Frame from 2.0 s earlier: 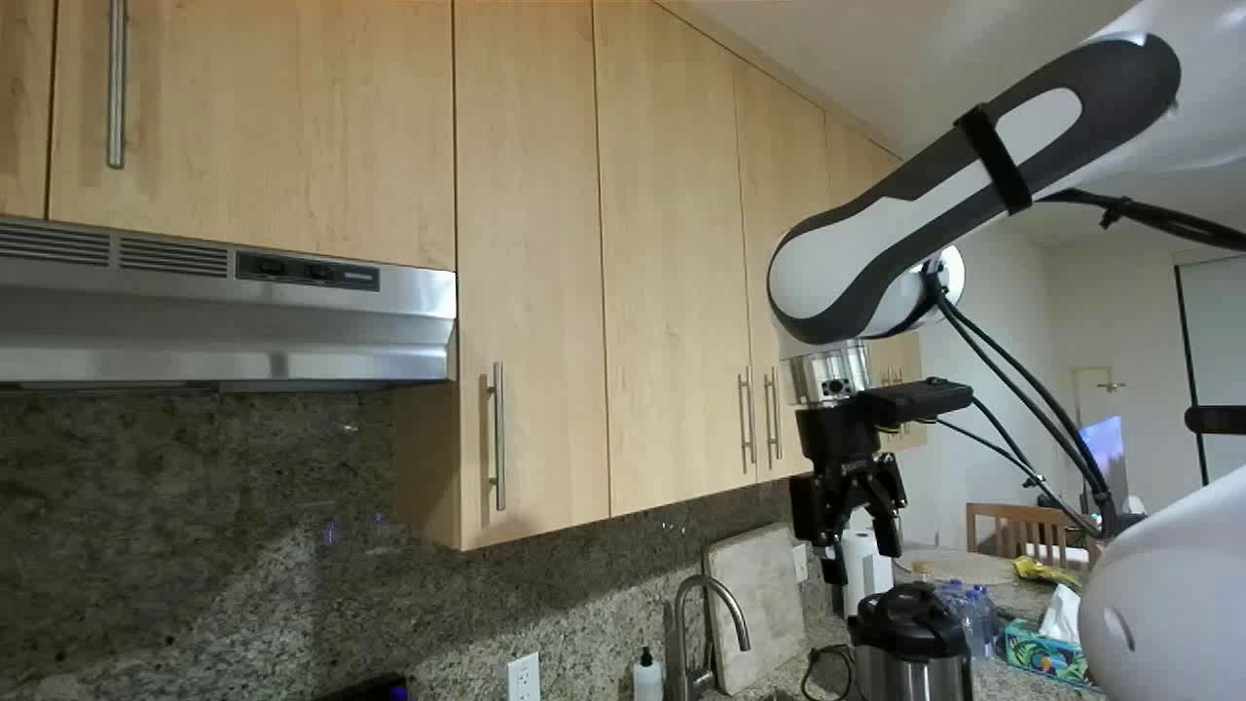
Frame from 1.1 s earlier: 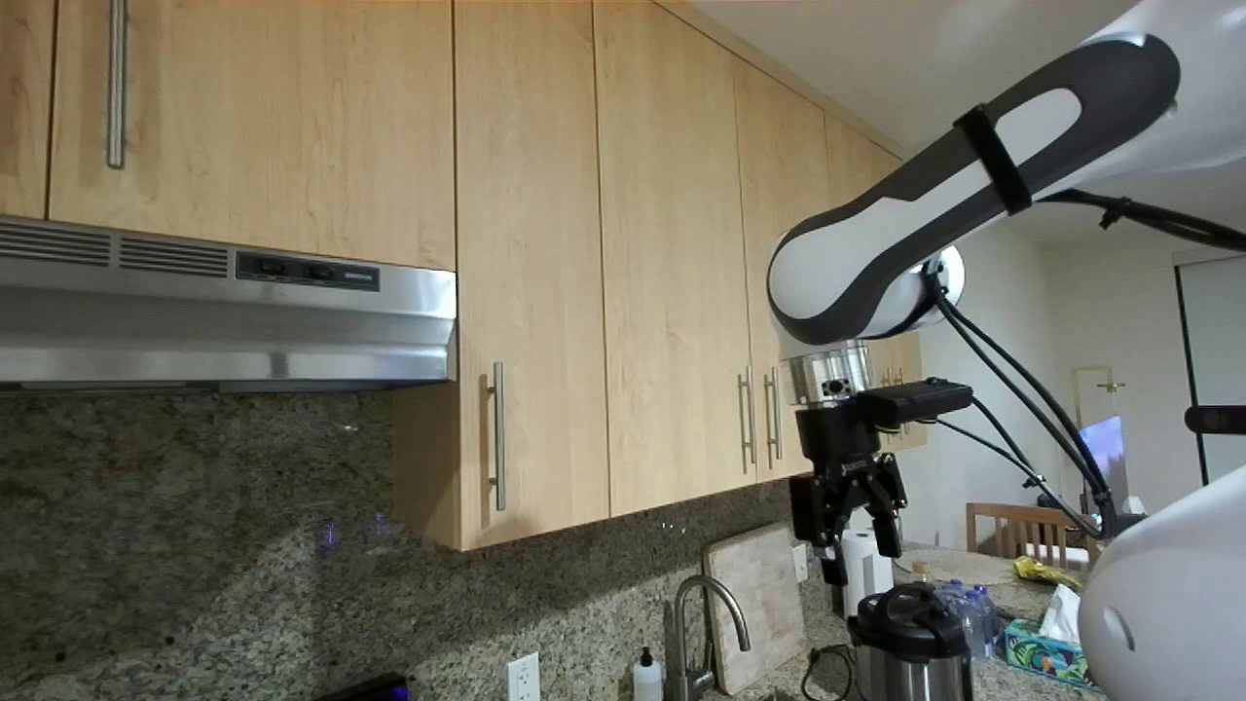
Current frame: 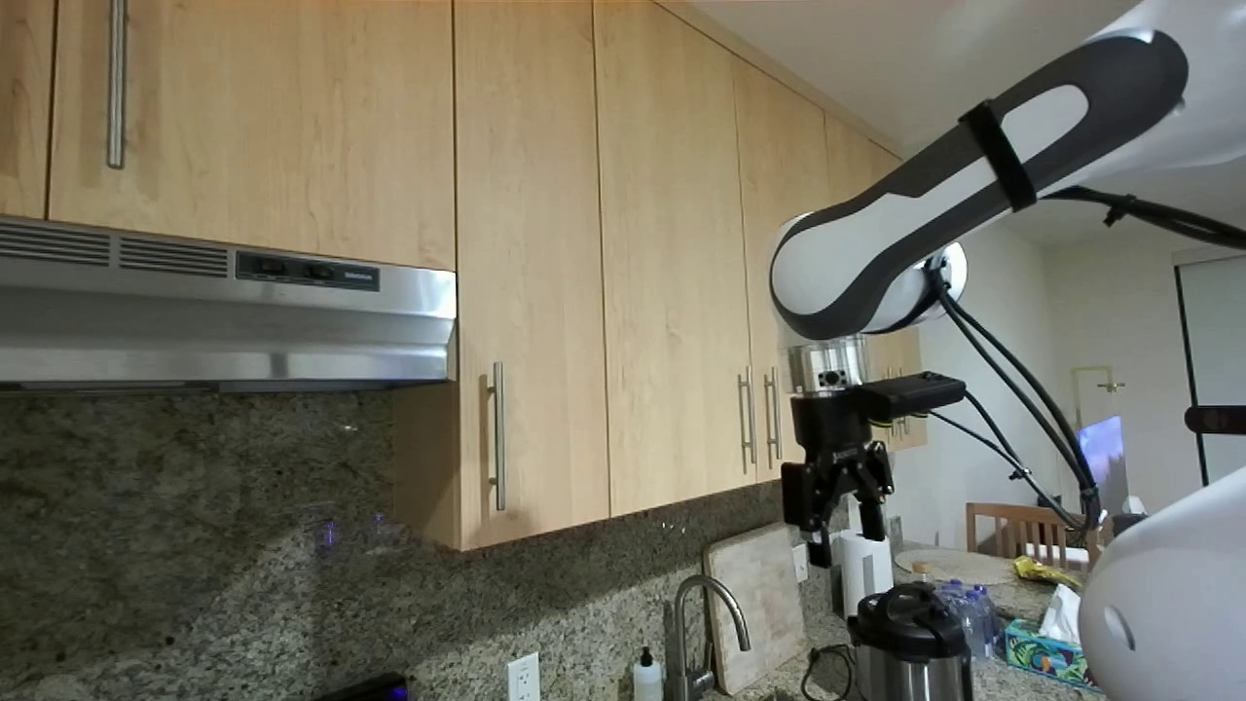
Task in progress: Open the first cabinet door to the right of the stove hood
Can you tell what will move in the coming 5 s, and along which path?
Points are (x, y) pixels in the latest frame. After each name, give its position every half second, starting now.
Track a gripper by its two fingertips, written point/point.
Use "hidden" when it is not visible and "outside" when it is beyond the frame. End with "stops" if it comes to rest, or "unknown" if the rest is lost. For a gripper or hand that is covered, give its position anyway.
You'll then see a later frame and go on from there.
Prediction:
gripper: (874, 541)/(824, 566) (813, 498)/(764, 520) (707, 439)/(647, 450) (701, 439)/(641, 449) (649, 432)/(594, 436) (596, 432)/(552, 432) (568, 422)/(536, 419) (545, 415)/(514, 410) (527, 421)/(493, 417) (523, 418)/(487, 415) (529, 430)/(484, 426)

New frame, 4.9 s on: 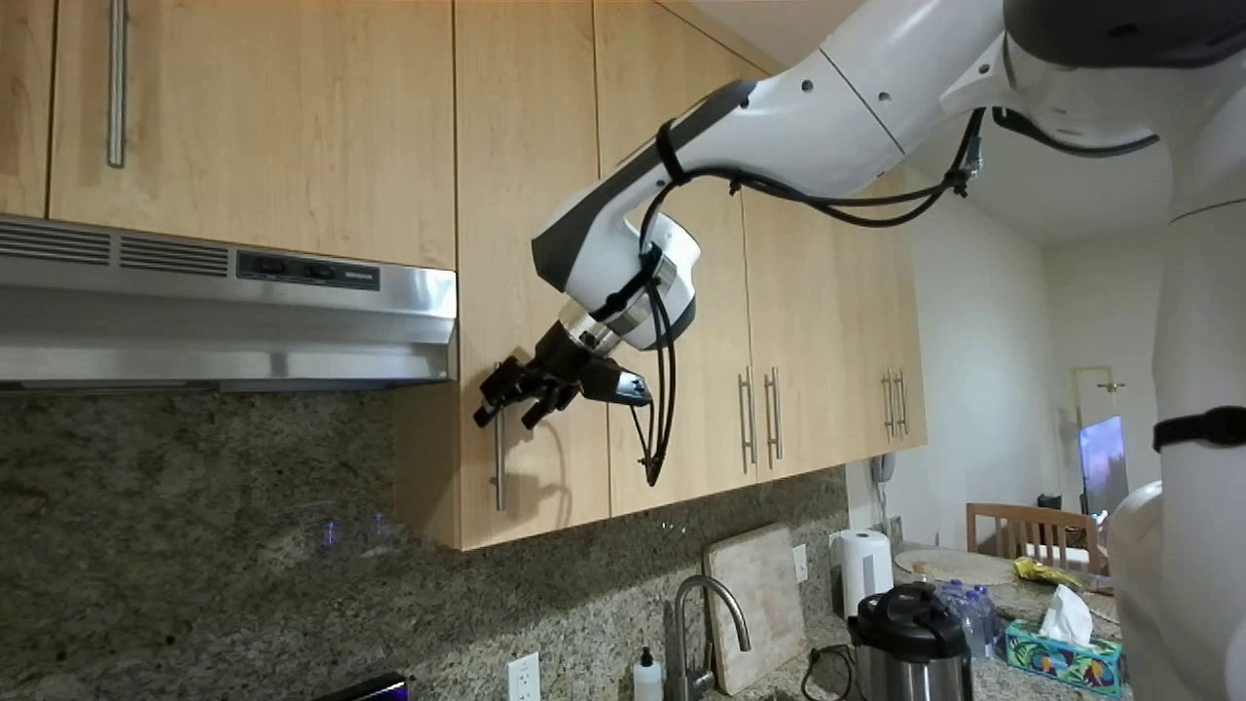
gripper: (523, 425)/(479, 422) (532, 441)/(489, 436) (511, 439)/(491, 437) (498, 437)/(489, 437) (498, 437)/(489, 437) (500, 437)/(491, 436) (507, 437)/(499, 437) (528, 439)/(520, 438) (562, 428)/(556, 427) (568, 423)/(539, 420) (554, 415)/(501, 413)

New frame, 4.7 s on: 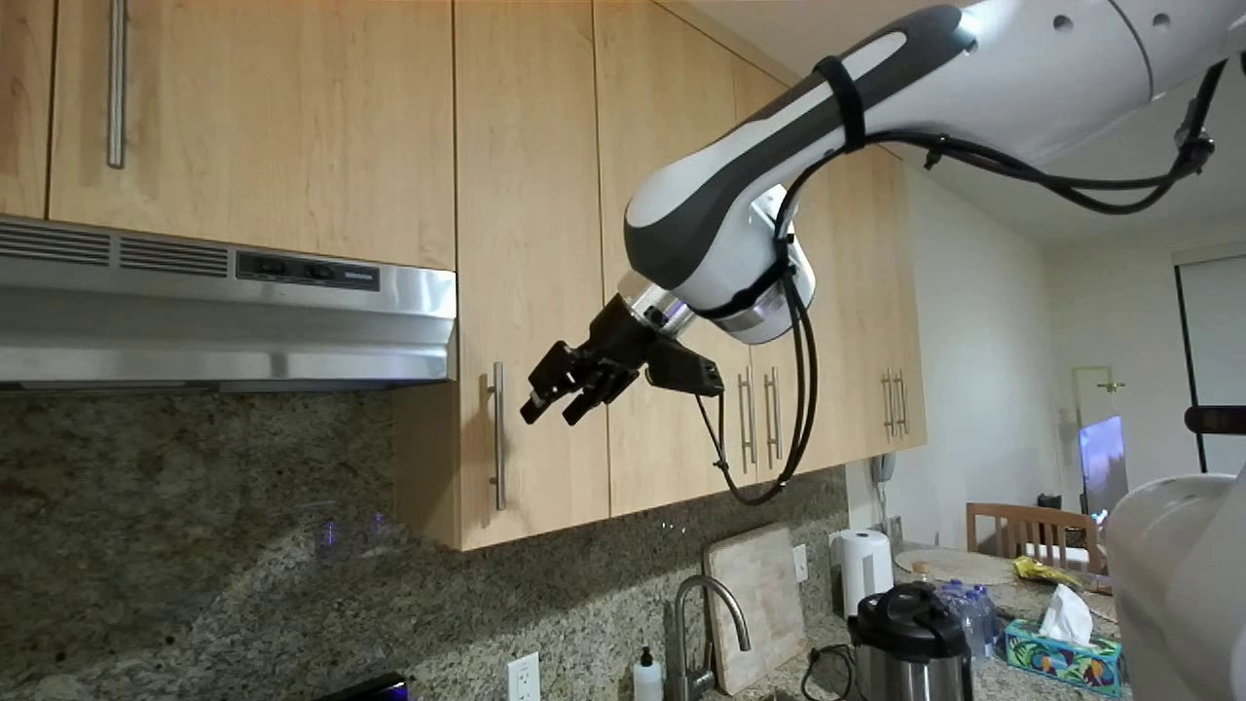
gripper: (565, 420)/(527, 418) (541, 413)/(488, 412) (533, 417)/(481, 417) (512, 419)/(471, 419) (500, 429)/(484, 429) (493, 431)/(485, 431) (493, 431)/(486, 431) (495, 431)/(487, 431) (500, 431)/(492, 430) (506, 430)/(499, 430) (514, 430)/(507, 430)

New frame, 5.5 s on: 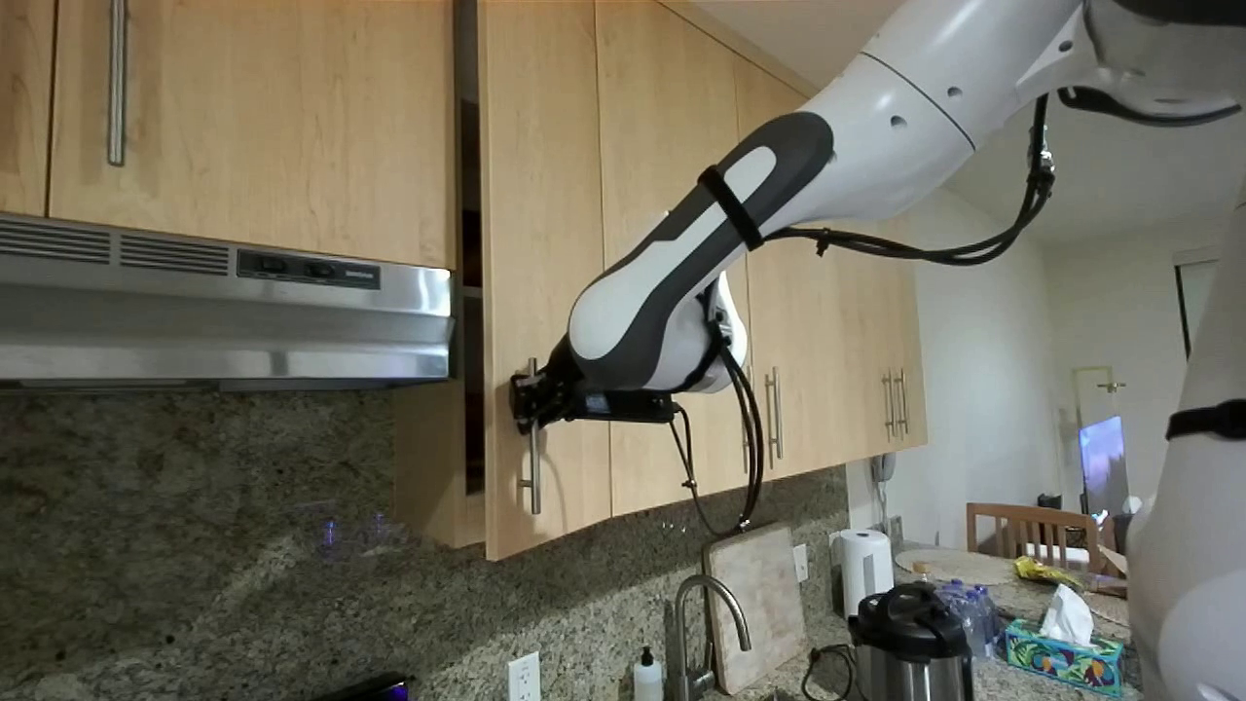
light wooden cabinet door: (543, 271) (555, 272) (578, 274) (604, 275) (614, 275) stops
gripper: (528, 430)/(520, 430) (547, 430)/(539, 430) (585, 431)/(579, 431) (627, 430)/(624, 431) (641, 430)/(640, 432) (651, 430)/(650, 432) (667, 429)/(670, 435) (741, 439)/(771, 432) (762, 439)/(803, 428) (693, 411)/(722, 402) (604, 397)/(600, 392)

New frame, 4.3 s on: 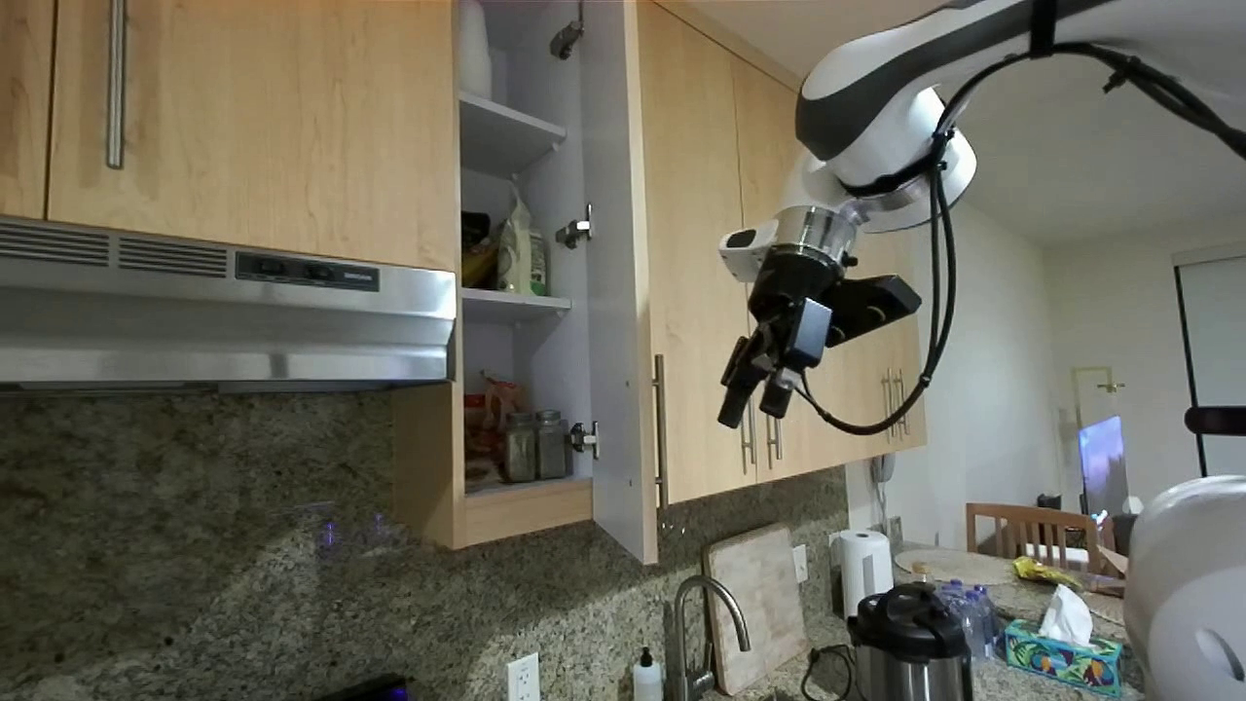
light wooden cabinet door: (617, 275) (617, 275) (617, 275) (617, 275) (618, 275) (623, 274) (634, 273) stops
gripper: (731, 427)/(770, 416) (648, 402)/(663, 394) (561, 388)/(532, 384) (526, 368)/(469, 355) (554, 352)/(493, 334) (597, 347)/(536, 328) (639, 327)/(578, 309) (671, 328)/(610, 310) (687, 332)/(627, 313) (685, 359)/(625, 336) (701, 390)/(642, 368)

